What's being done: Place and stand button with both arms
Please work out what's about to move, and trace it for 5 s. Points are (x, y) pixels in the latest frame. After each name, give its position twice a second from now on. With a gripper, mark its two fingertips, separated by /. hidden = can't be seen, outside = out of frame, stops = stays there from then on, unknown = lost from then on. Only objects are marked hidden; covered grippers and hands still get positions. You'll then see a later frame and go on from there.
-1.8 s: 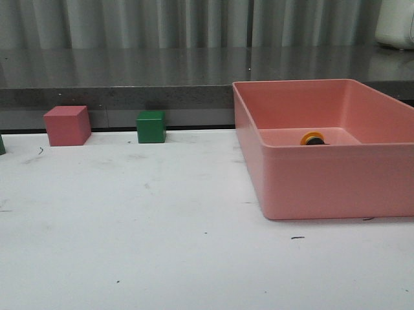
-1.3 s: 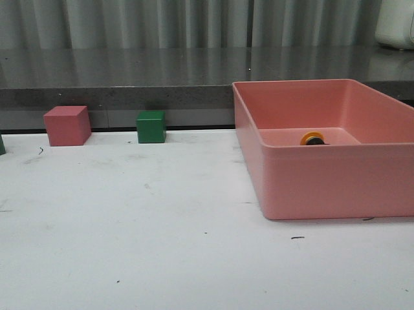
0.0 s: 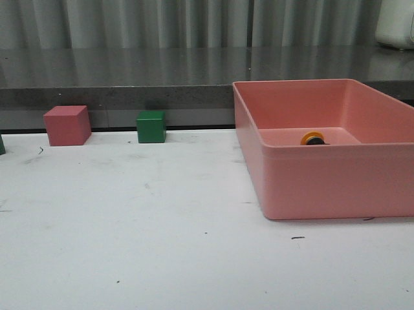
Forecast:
yellow-capped push button: (320, 152) (320, 152) (320, 152) (320, 152) (320, 152) (320, 152) (322, 144) (287, 110) (193, 112) (130, 165) (127, 189)
robot's right gripper: outside outside outside (410, 61)/outside (324, 116)/(370, 115) (301, 156)/(341, 157) (311, 158)/(332, 158) (301, 103)/(321, 103) (165, 104)/(190, 105) (117, 172)/(142, 173) (113, 194)/(140, 196)

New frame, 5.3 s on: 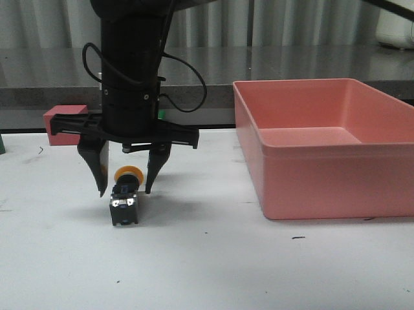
yellow-capped push button: (126, 196) (126, 196) (126, 196) (126, 196) (126, 196) (126, 196) (126, 196) (126, 196) (126, 196) (125, 196) (112, 194)
robot's left gripper: outside outside outside outside outside outside (38, 85)/(90, 86) (92, 156)/(140, 157) (100, 189)/(148, 190) (96, 201)/(143, 201) (108, 206)/(130, 206)
robot's right gripper: (107, 190)/(142, 193) (105, 74)/(146, 73) outside outside outside outside outside stops

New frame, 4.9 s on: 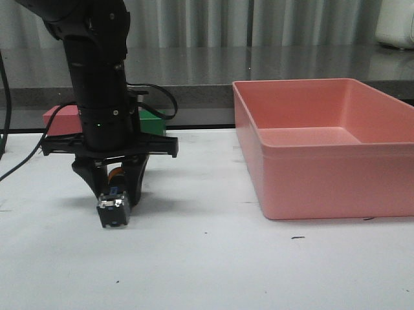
yellow-capped push button: (115, 198) (85, 162) (55, 126) (26, 98) (9, 106) (29, 126) (41, 150) (39, 179) (39, 182) (38, 187) (38, 187)
robot's left gripper: (107, 206)/(132, 205) (109, 174)/(129, 174) (83, 106)/(103, 107) (24, 88)/(46, 87) (4, 103)/(24, 101) (36, 118)/(53, 116) (47, 144)/(63, 143) (43, 175)/(60, 175) (43, 177)/(60, 178) (20, 189)/(56, 190) outside/(25, 156)

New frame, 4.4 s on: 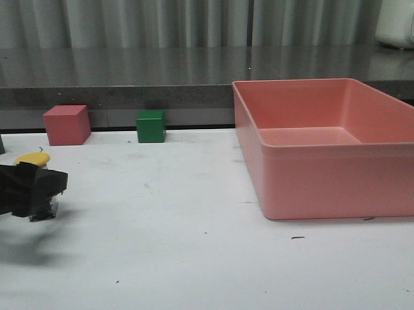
robot's left gripper: (27, 190)/(61, 191) outside/(29, 160) outside outside outside outside outside outside outside outside outside

